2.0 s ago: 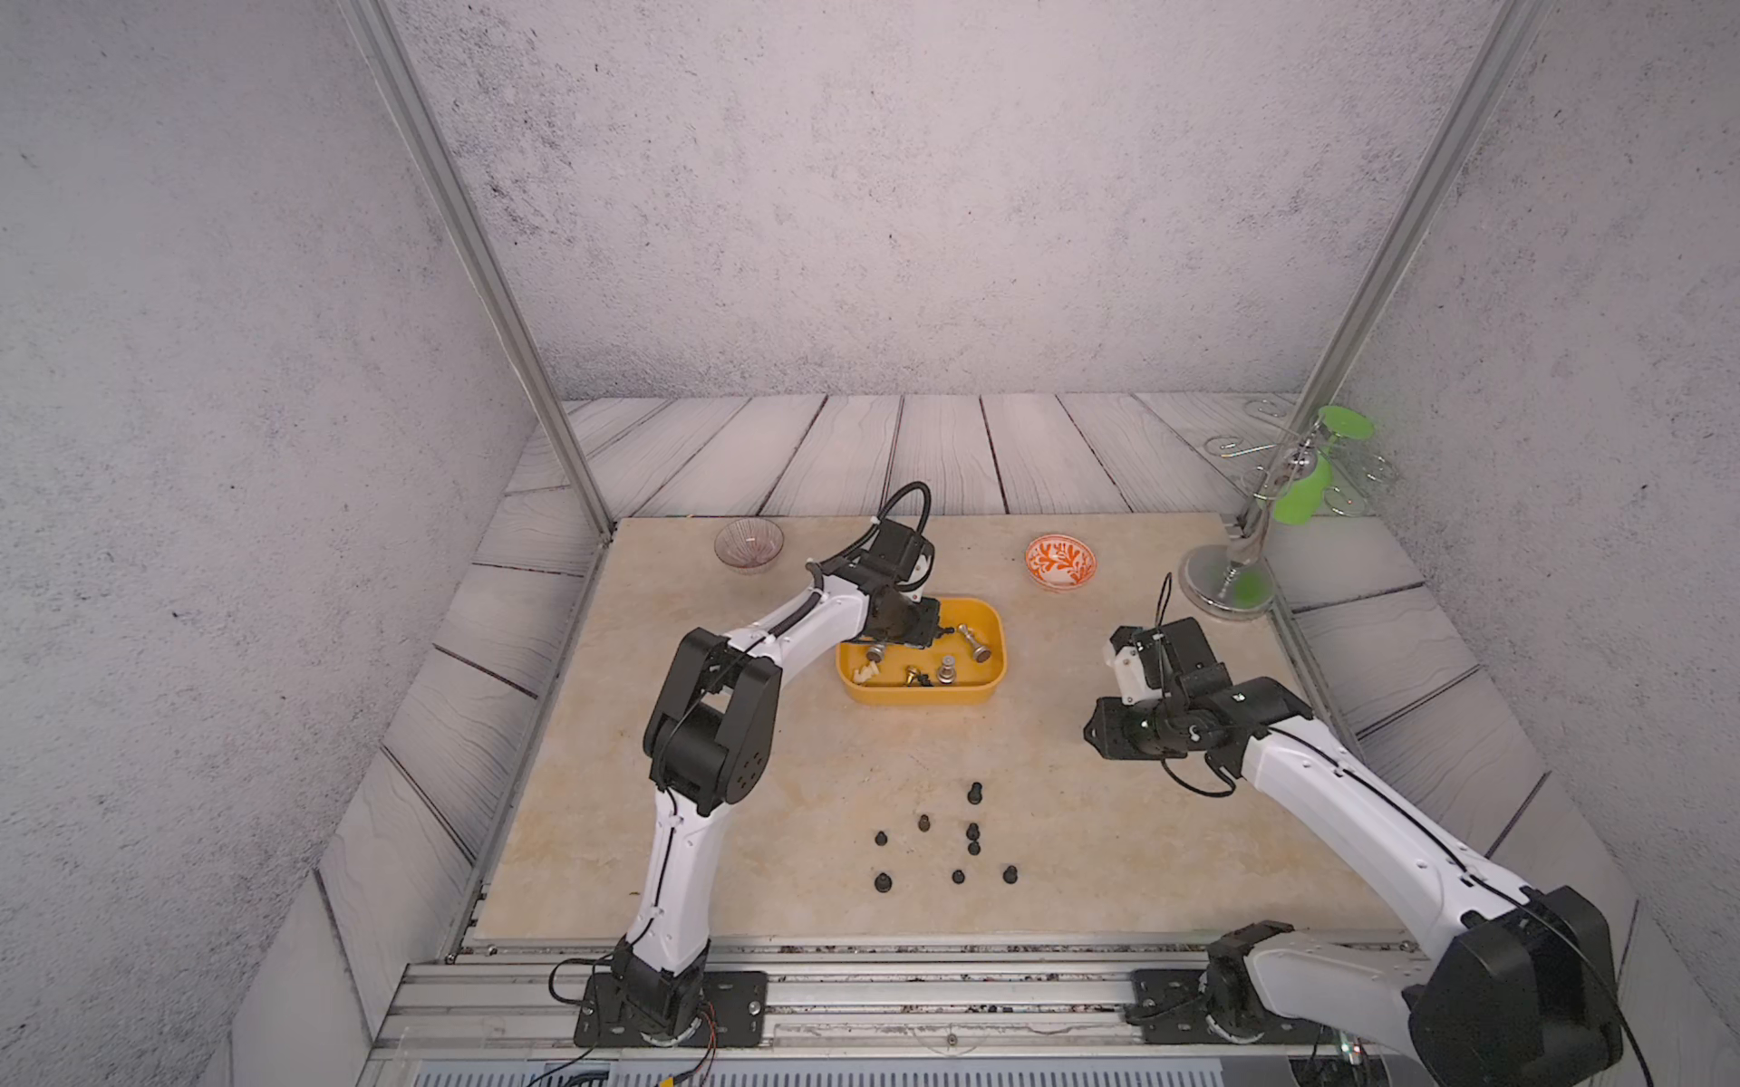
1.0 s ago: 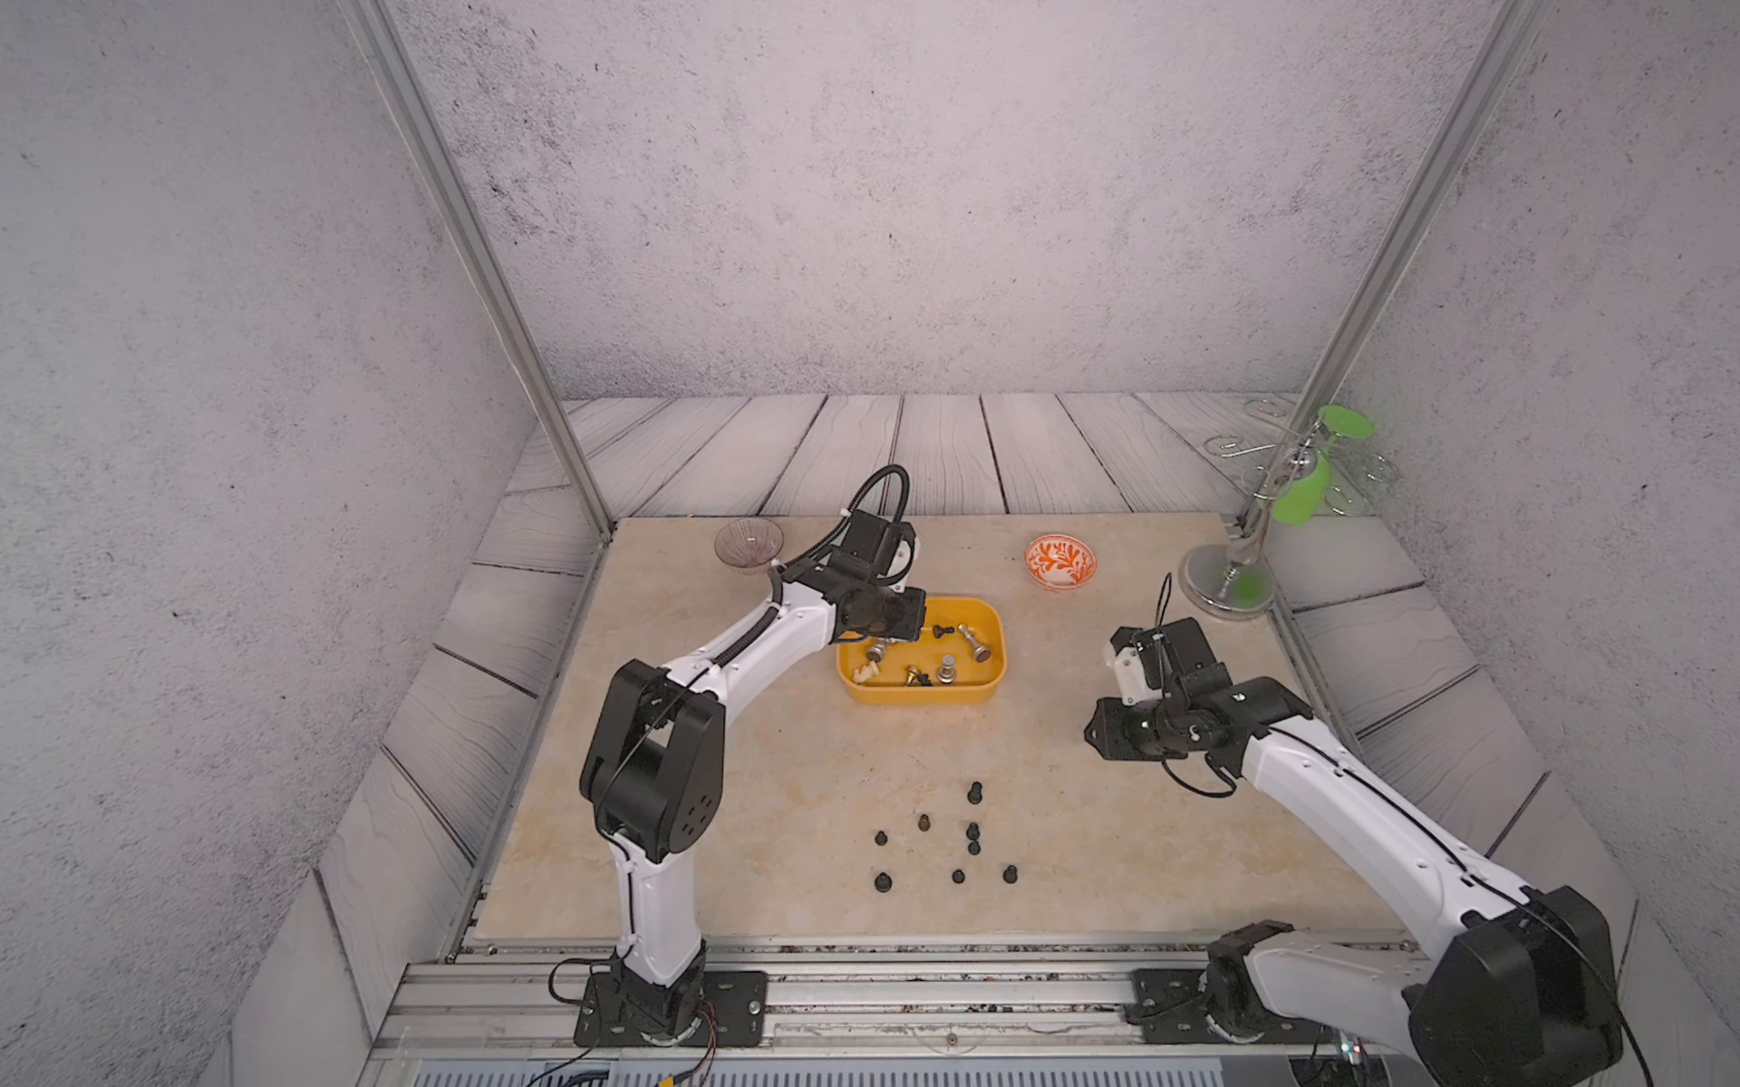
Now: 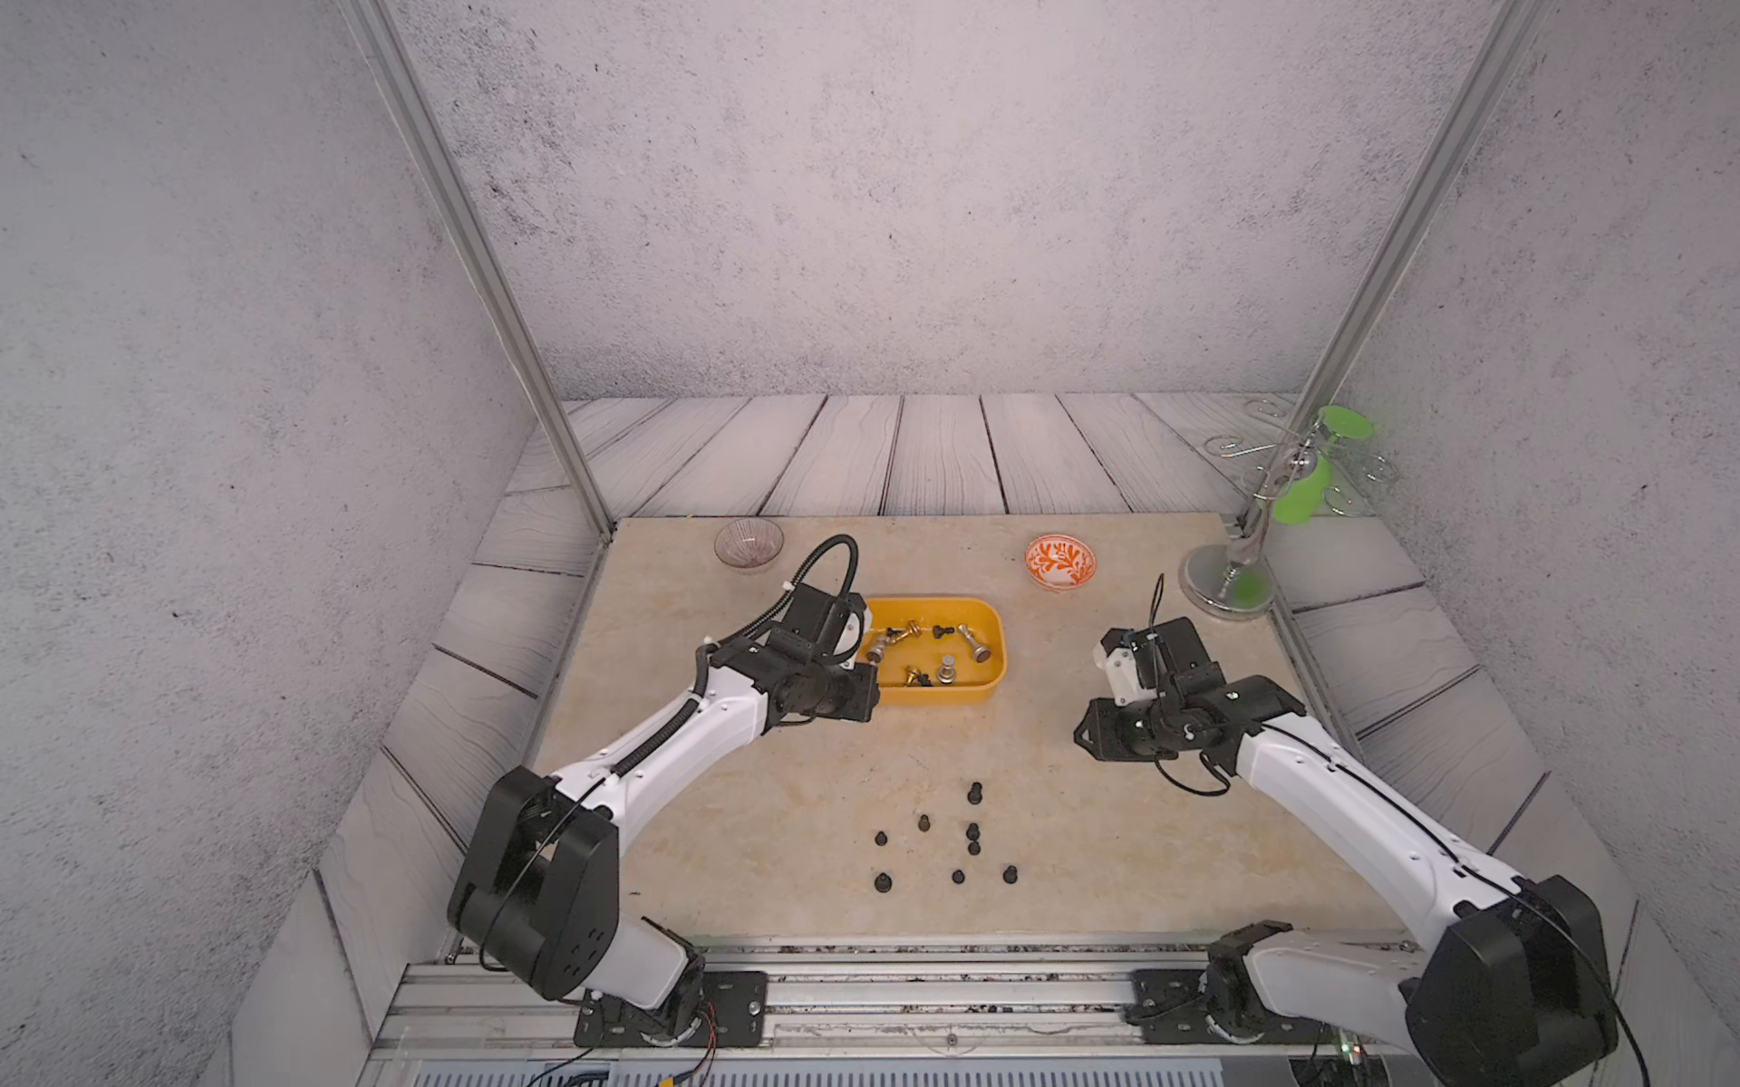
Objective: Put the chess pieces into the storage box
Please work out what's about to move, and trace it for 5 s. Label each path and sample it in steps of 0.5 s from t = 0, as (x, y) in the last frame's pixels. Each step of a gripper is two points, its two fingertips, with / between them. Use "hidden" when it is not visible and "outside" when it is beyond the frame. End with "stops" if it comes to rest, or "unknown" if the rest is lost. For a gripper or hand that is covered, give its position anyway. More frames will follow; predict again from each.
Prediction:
robot's left gripper: (862, 695)/(877, 696) (844, 736)/(860, 737) (838, 754)/(854, 754) stops
robot's right gripper: (1075, 738)/(1093, 738) (1031, 744)/(1049, 742) (986, 762)/(1006, 756) (963, 769)/(984, 761) (964, 787)/(984, 777) (966, 791)/(984, 782) (966, 789)/(979, 782) (970, 787)/(977, 783) (962, 711)/(969, 708) (950, 620)/(957, 618) (921, 619)/(927, 618)

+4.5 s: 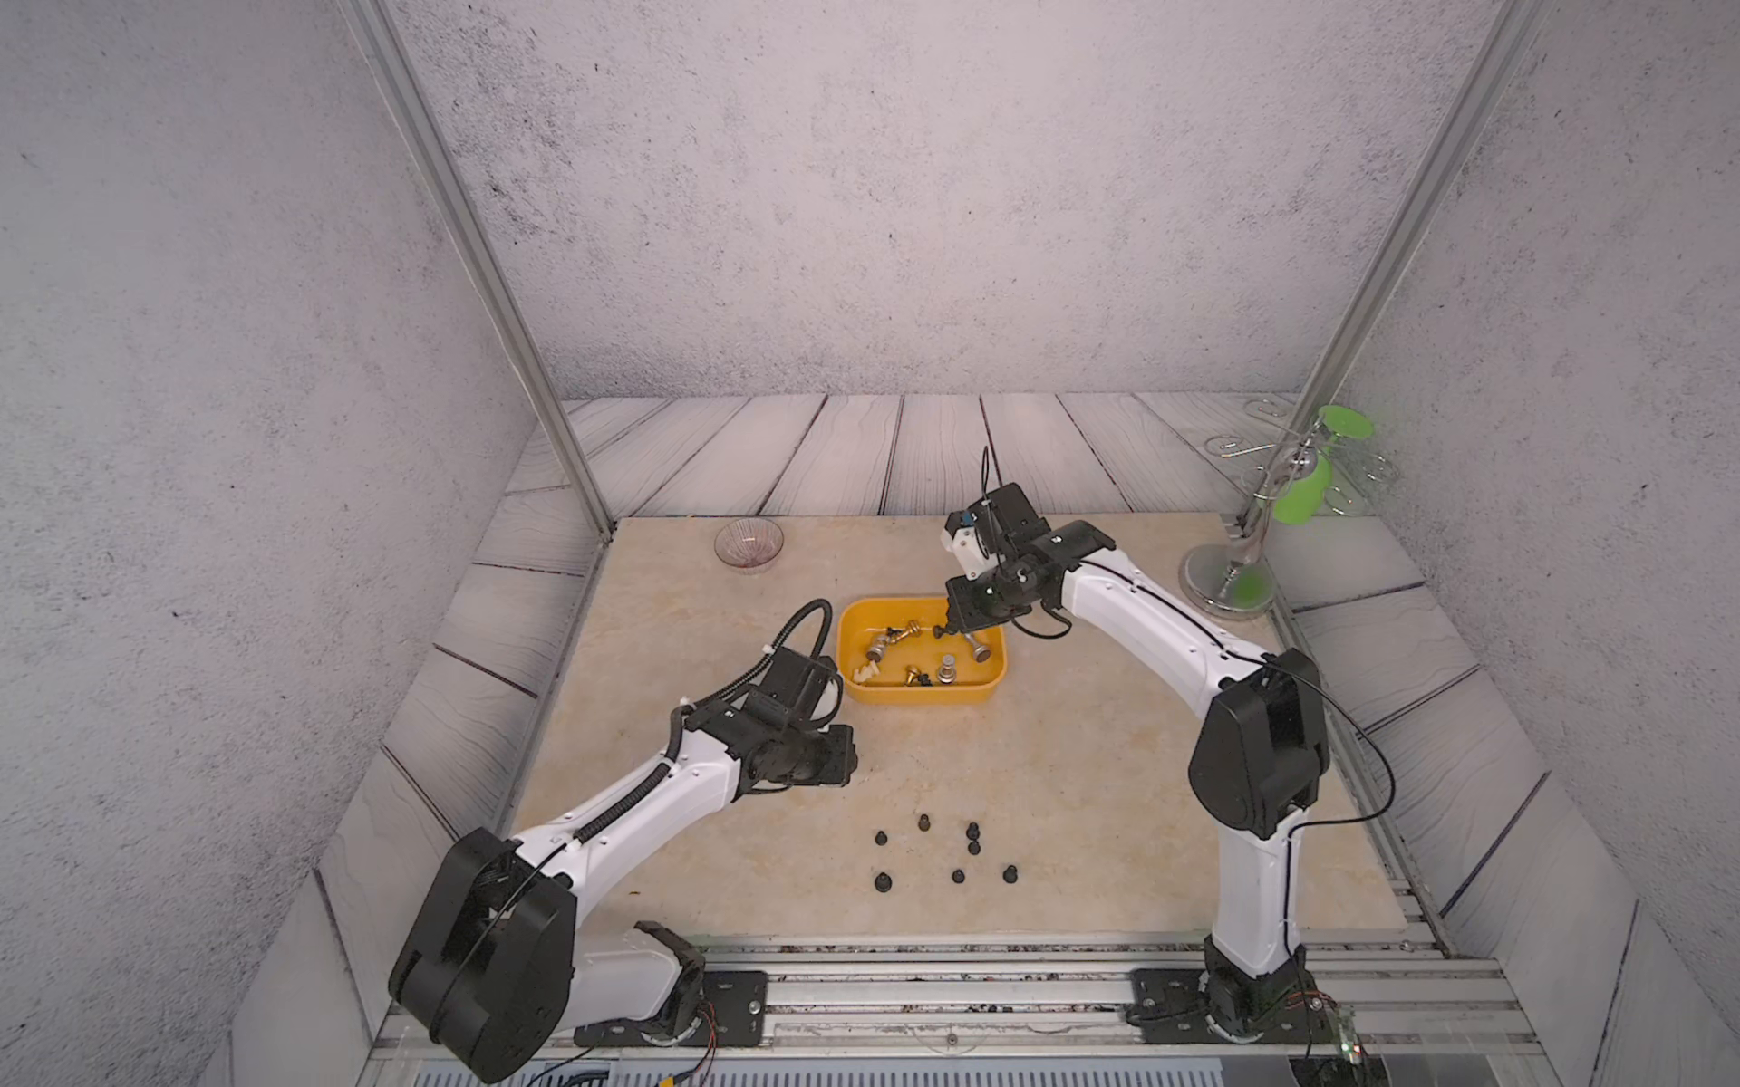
robot's left gripper: (840, 763)/(856, 763) (842, 765)/(857, 766) (840, 763)/(855, 763) (838, 768)/(853, 768) (839, 770)/(855, 771) (844, 773)/(859, 774) (853, 782)/(869, 783) (868, 783)/(884, 785) (892, 786)/(908, 790) (921, 800)/(937, 807) (922, 807)/(937, 814)
robot's right gripper: (947, 618)/(954, 616) (921, 620)/(927, 619) (910, 623)/(924, 620) (910, 624)/(925, 620) (913, 634)/(928, 631) (921, 624)/(937, 621) (952, 665)/(969, 661) (984, 705)/(1001, 701) (992, 719)/(1009, 715) stops

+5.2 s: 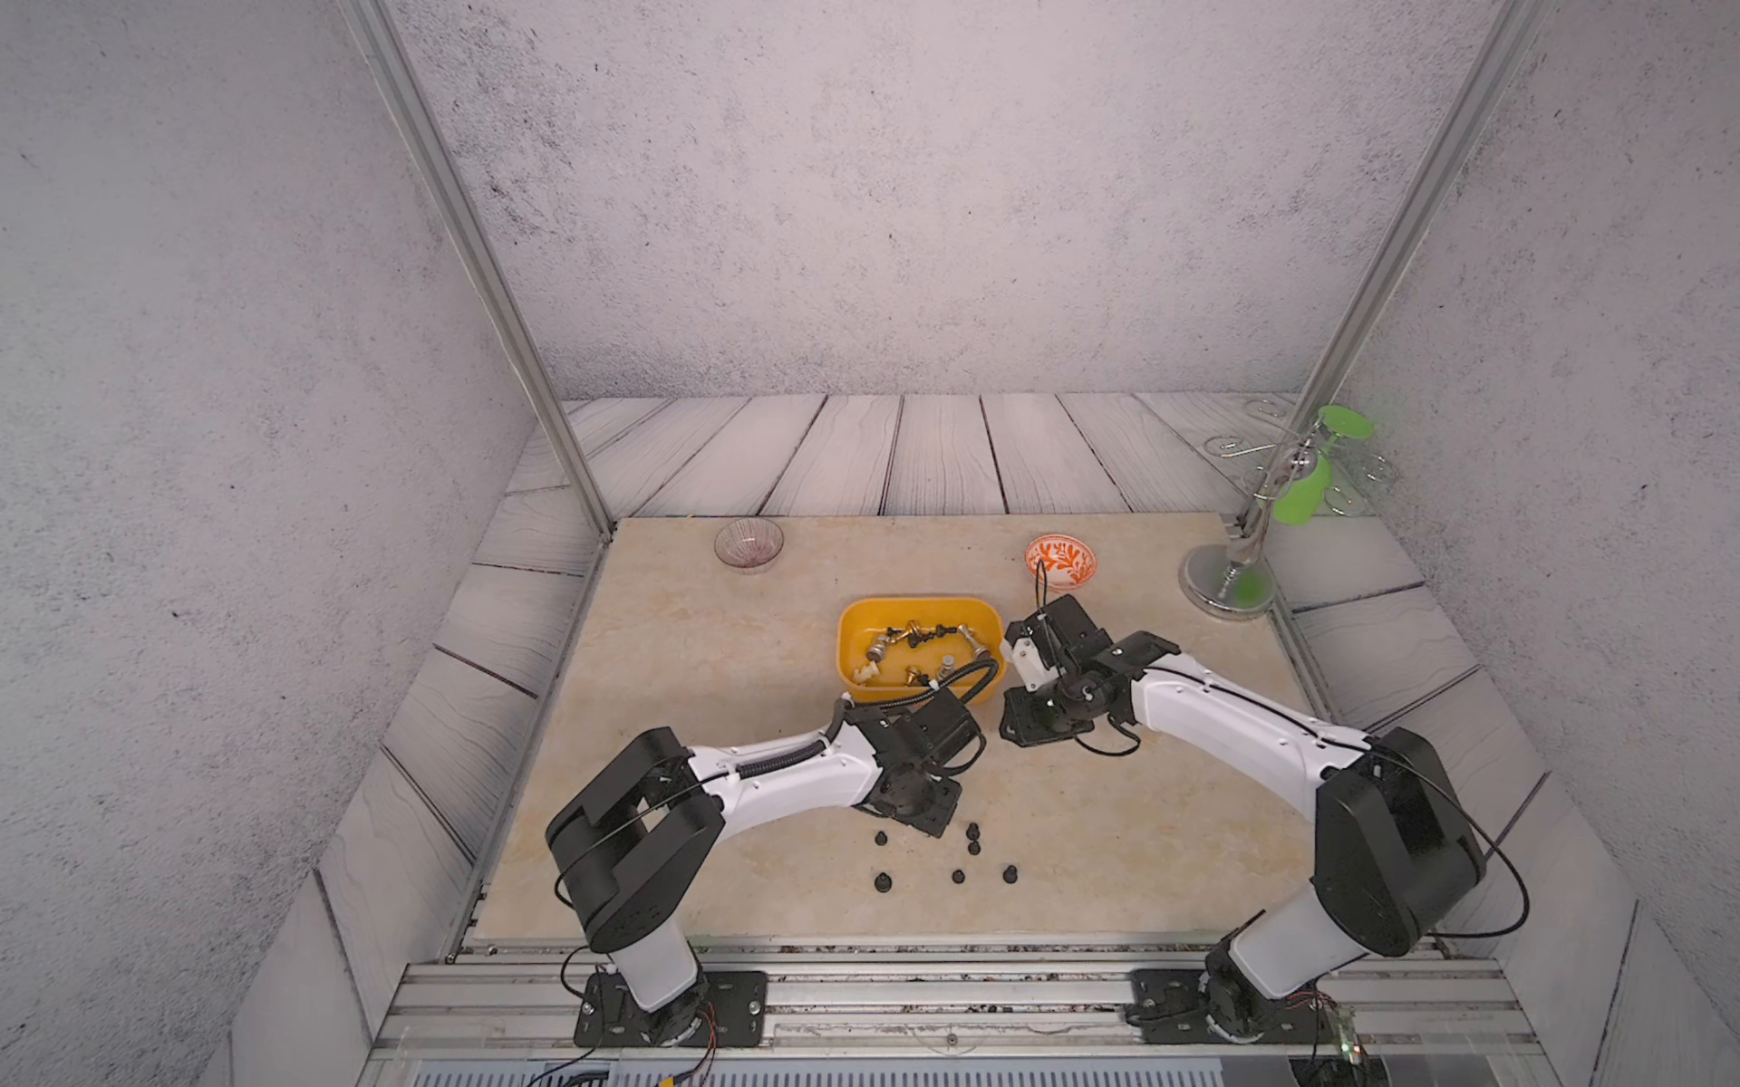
robot's left gripper: (921, 808)/(936, 816) (919, 814)/(934, 822) (923, 819)/(931, 823) (914, 751)/(921, 755) (858, 653)/(866, 655) (865, 615)/(873, 616) (860, 614)/(869, 615) (860, 615)/(872, 617) (861, 605)/(874, 607) (856, 601)/(870, 603) (848, 622)/(862, 624)
robot's right gripper: (1002, 732)/(1020, 729) (1013, 732)/(1030, 729) (1017, 730)/(1035, 728) (1024, 729)/(1042, 727) (1031, 737)/(1050, 736) (1046, 748)/(1065, 747) (1054, 758)/(1074, 757) stops

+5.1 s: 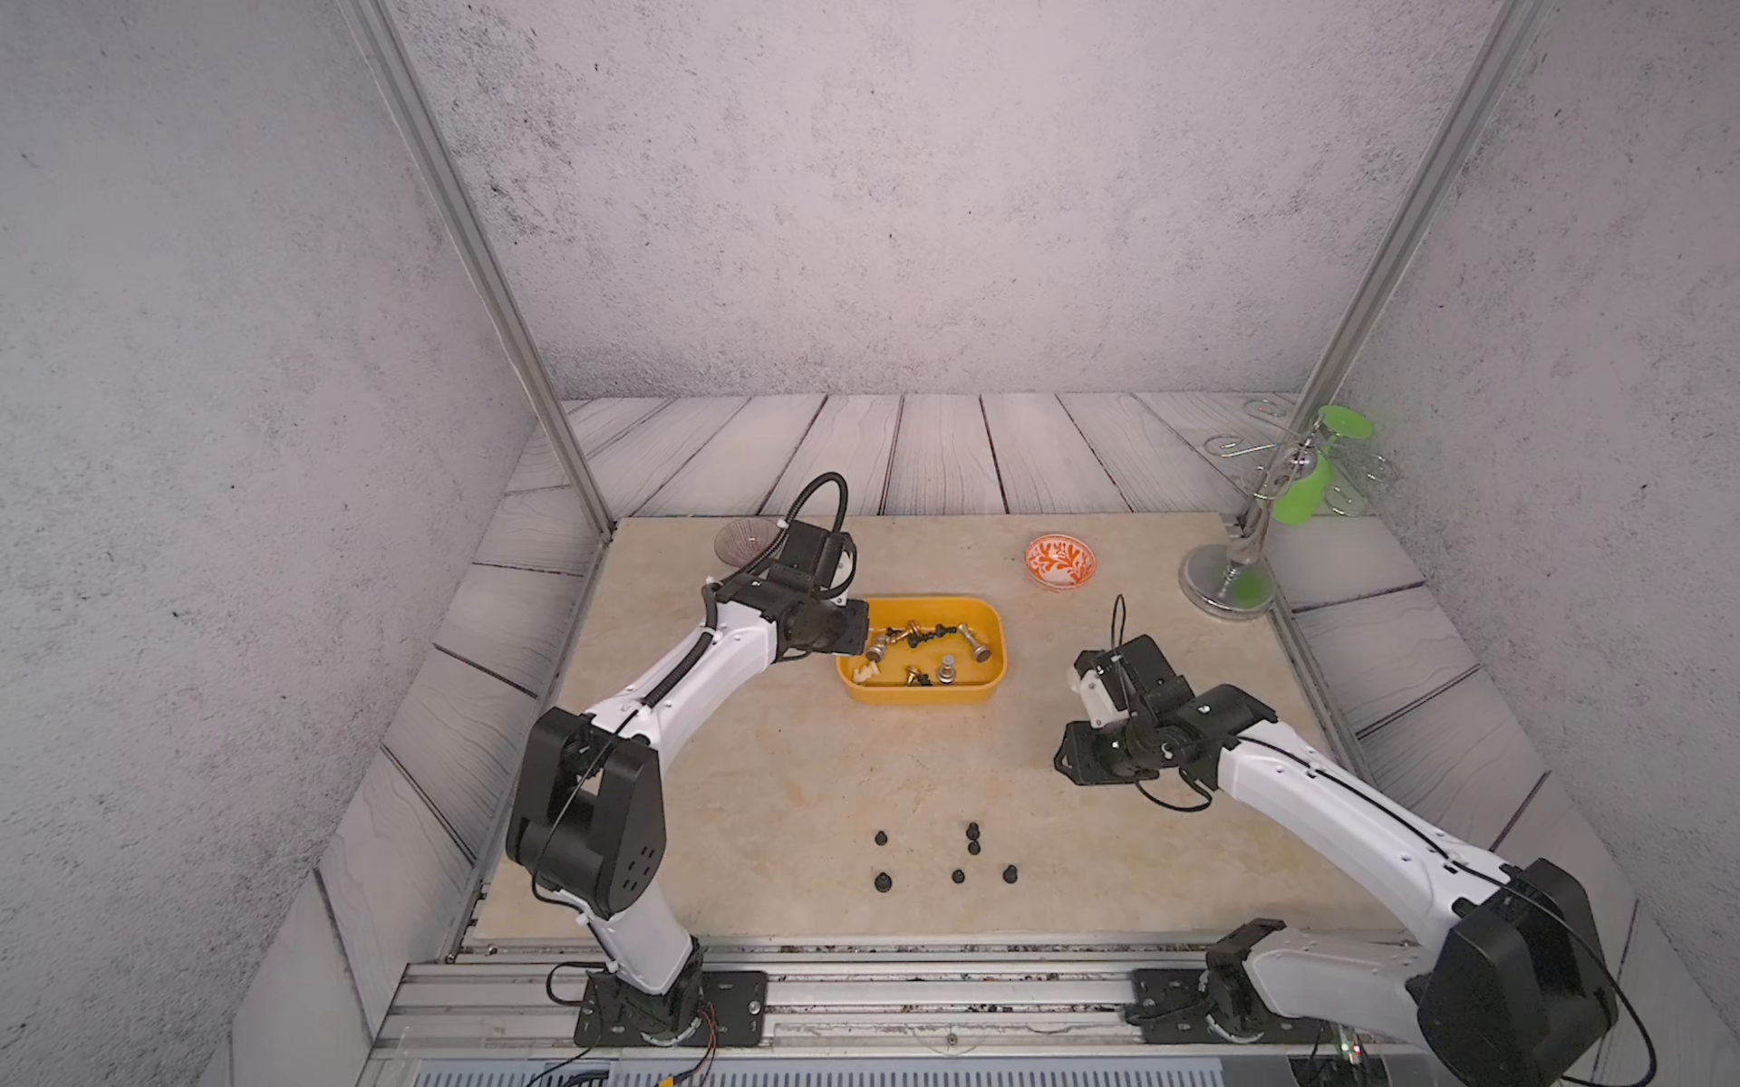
robot's left gripper: (846, 631)/(860, 632) (836, 702)/(850, 703) (836, 739)/(850, 739) (846, 757)/(861, 757) stops
robot's right gripper: (1057, 764)/(1078, 763) (1032, 774)/(1051, 772) (993, 805)/(1012, 800) (973, 823)/(991, 816) (962, 820)/(981, 812) (964, 835)/(981, 826) (962, 826)/(974, 820) (964, 827)/(977, 821) (969, 829)/(977, 825) (968, 814)/(975, 811) (974, 709)/(981, 707)

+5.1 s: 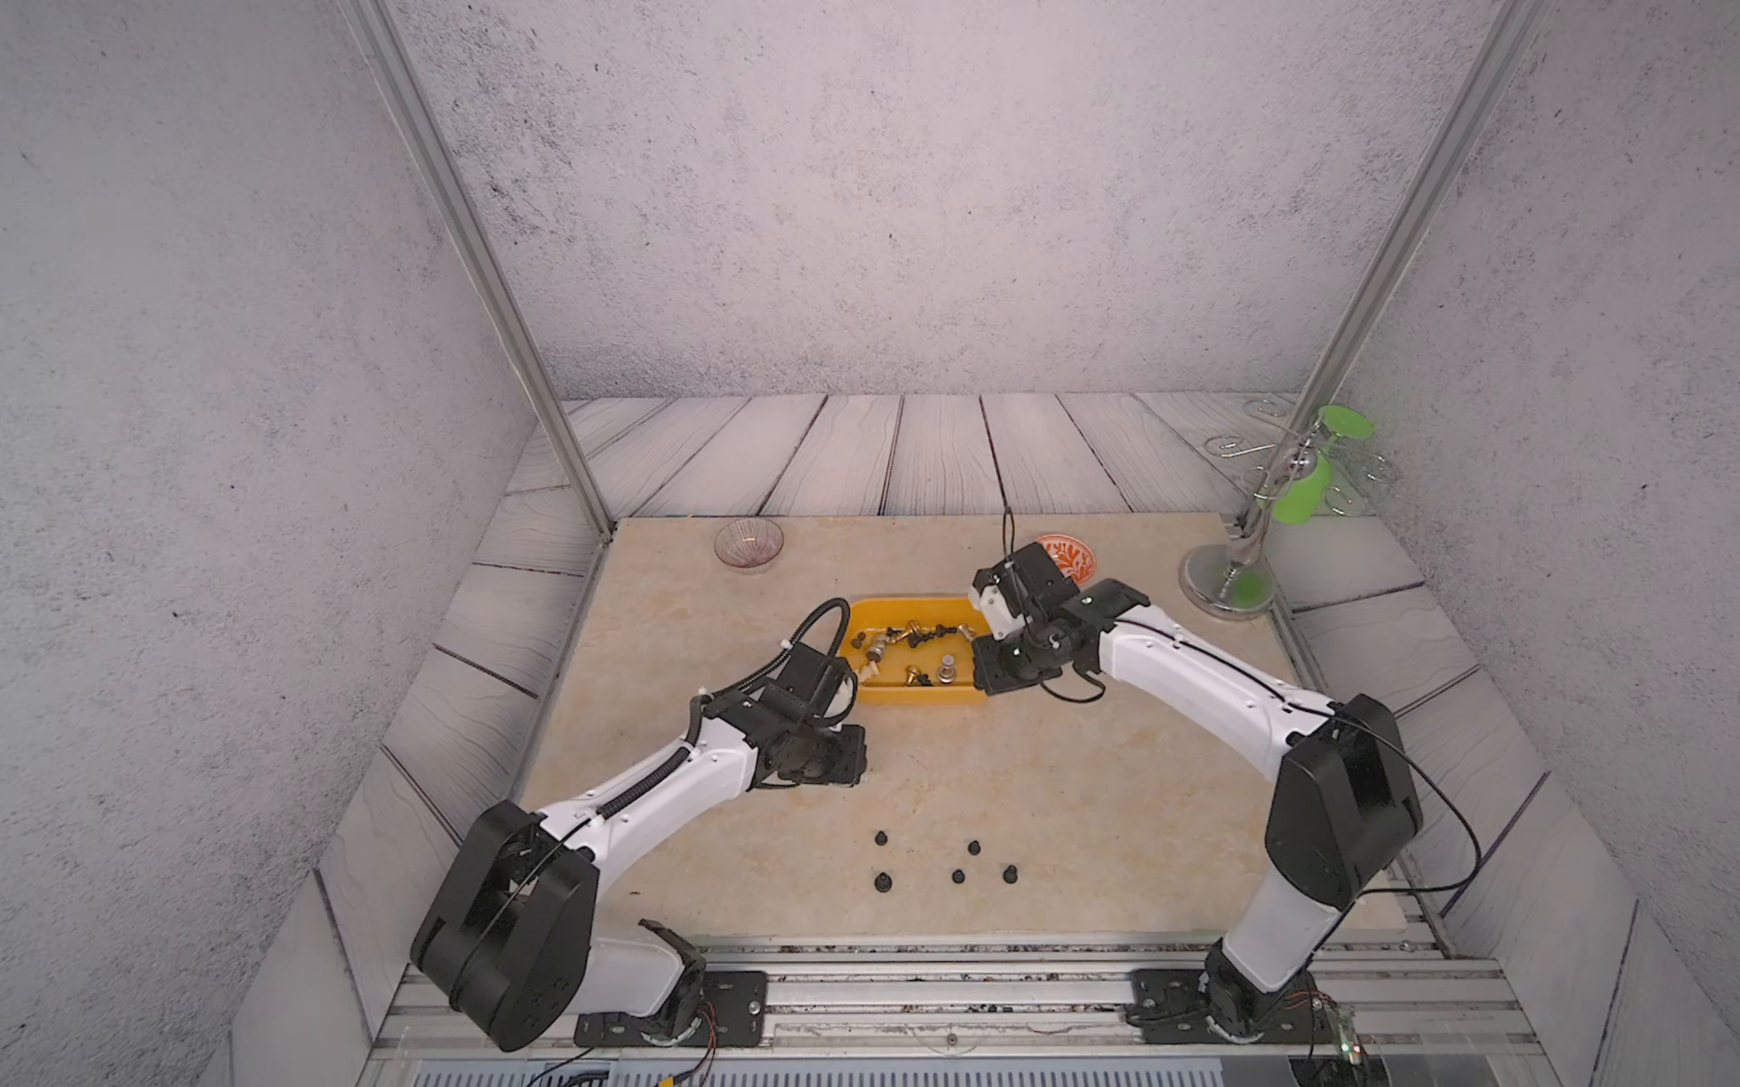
robot's left gripper: (850, 765)/(865, 766) (848, 769)/(862, 770) (847, 777)/(861, 778) (847, 778)/(861, 778) (847, 779)/(861, 779) (845, 781)/(859, 782) (844, 790)/(860, 790) (851, 807)/(866, 809) (862, 821)/(878, 824) (875, 830)/(891, 833) (877, 827)/(893, 830)
robot's right gripper: (976, 679)/(983, 678) (958, 611)/(964, 610) (956, 630)/(966, 628) (954, 626)/(968, 624) (961, 634)/(976, 631) (978, 661)/(993, 659) (994, 697)/(1010, 695) (999, 718)/(1015, 716) stops

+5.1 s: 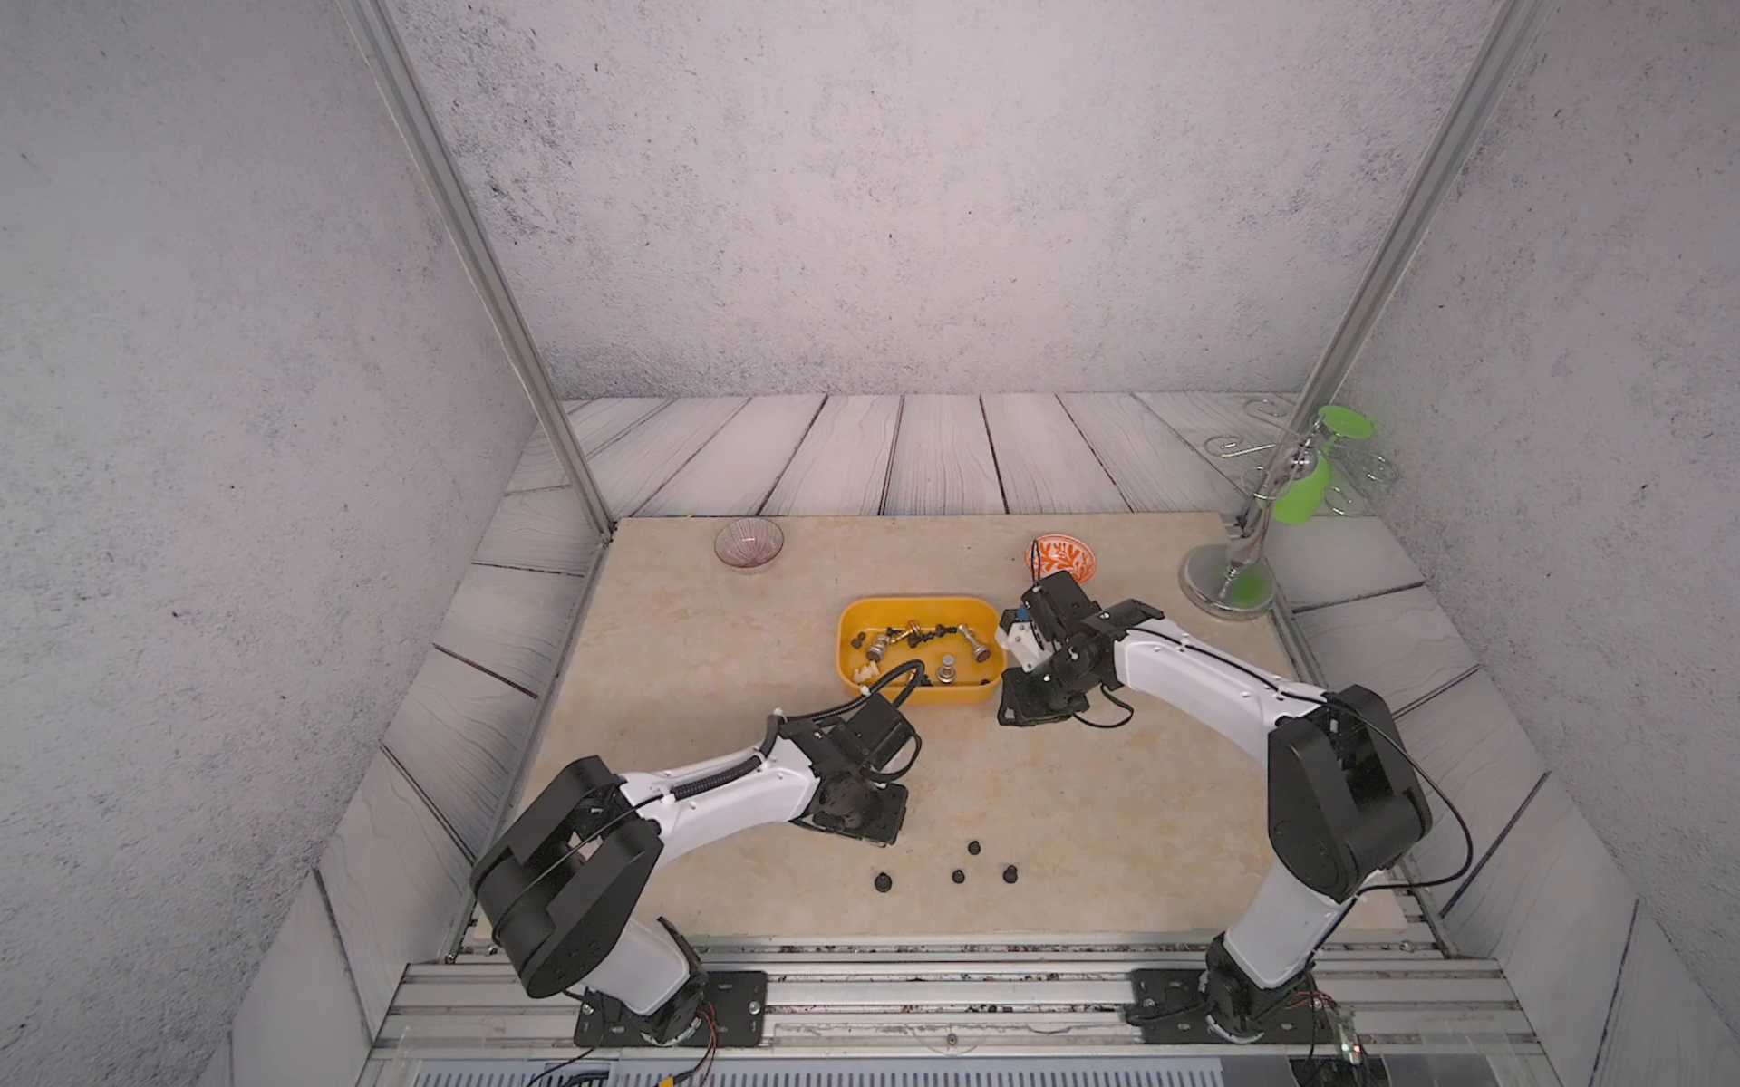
robot's left gripper: (877, 827)/(893, 831) (879, 832)/(892, 836) (885, 834)/(891, 836) (901, 776)/(907, 778) (890, 666)/(897, 667) (897, 639)/(903, 640) (901, 648)/(906, 648) (897, 646)/(908, 647) (896, 633)/(907, 634) (878, 659)/(890, 660) (850, 702)/(863, 702)
robot's right gripper: (1000, 720)/(1016, 718) (1001, 723)/(1017, 721) (1001, 723)/(1017, 721) (1006, 719)/(1022, 717) (1022, 743)/(1039, 742) (1037, 762)/(1054, 762) (1042, 762)/(1060, 762) (1045, 761)/(1063, 761) (1051, 765)/(1069, 765) (1052, 772)/(1070, 772) (1000, 808)/(1018, 804)

